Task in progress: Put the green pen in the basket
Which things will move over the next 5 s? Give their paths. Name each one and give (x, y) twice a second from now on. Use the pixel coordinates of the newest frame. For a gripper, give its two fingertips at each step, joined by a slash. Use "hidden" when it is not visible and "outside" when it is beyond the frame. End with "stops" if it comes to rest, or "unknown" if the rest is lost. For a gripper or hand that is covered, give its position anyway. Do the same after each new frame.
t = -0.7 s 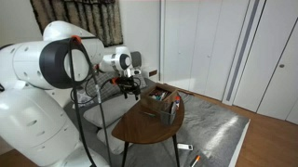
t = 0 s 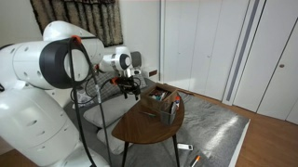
green pen: (147, 114) (147, 114) (147, 114) (147, 114) (147, 114) (147, 114) (147, 114) (147, 114) (148, 109) (150, 97) (163, 101)
gripper: (137, 100)/(127, 98) (138, 102)/(130, 100) (136, 118)/(132, 112) (132, 118)/(132, 111) (135, 117)/(138, 109) (142, 115)/(146, 108) (144, 114)/(147, 110) (144, 115)/(145, 112) (144, 110)/(145, 109) (144, 95)/(144, 93) (159, 102)/(159, 101)

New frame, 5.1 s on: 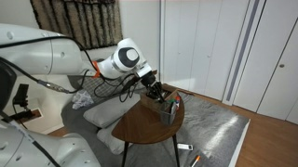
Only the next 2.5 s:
green pen: (167, 102) (168, 96) (168, 97) (168, 101) (168, 105) (169, 107)
gripper: (163, 102)/(163, 101) (165, 97)/(166, 97) (166, 100)/(167, 100) (167, 98)/(168, 97) (169, 100)/(170, 99) (168, 103)/(170, 100)

